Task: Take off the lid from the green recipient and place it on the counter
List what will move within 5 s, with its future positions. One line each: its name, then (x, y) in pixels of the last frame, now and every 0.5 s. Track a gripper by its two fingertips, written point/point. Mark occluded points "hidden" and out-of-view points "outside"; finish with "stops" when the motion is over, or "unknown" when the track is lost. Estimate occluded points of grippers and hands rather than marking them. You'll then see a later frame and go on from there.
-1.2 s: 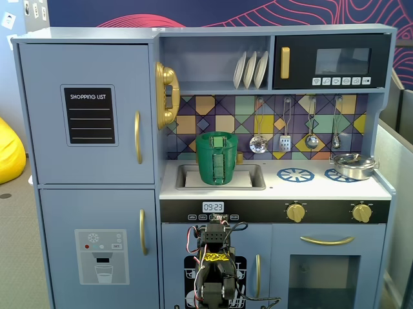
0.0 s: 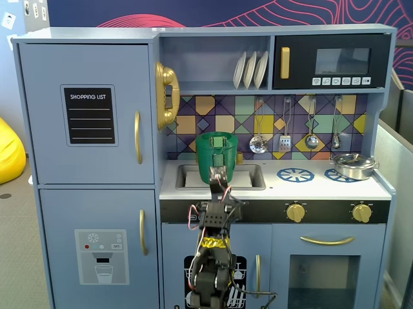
green round lid: (217, 140) (217, 140) (217, 140) (217, 140) (217, 140) (217, 140) (217, 140) (217, 140) (232, 132) (257, 121) (271, 141)
black robot gripper: (214, 196)/(224, 197) (210, 173)/(228, 171) (209, 159)/(227, 158) (208, 145)/(226, 145) (210, 142)/(228, 142) (209, 140)/(226, 140) (211, 140)/(226, 140) (212, 140)/(225, 139) (225, 134)/(237, 133) (247, 127)/(258, 125) (259, 145)/(271, 144)

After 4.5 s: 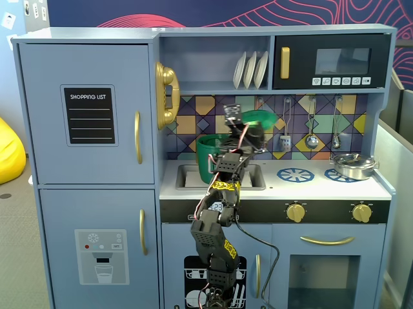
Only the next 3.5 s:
green round lid: (257, 121) (271, 141) (284, 161) (292, 179) (289, 181) stops
black robot gripper: (247, 127)/(258, 125) (259, 145)/(271, 144) (271, 163)/(283, 163) (280, 178)/(294, 179) (268, 175)/(285, 178) (231, 197)/(245, 198) (212, 226)/(223, 226) (213, 238)/(221, 238)

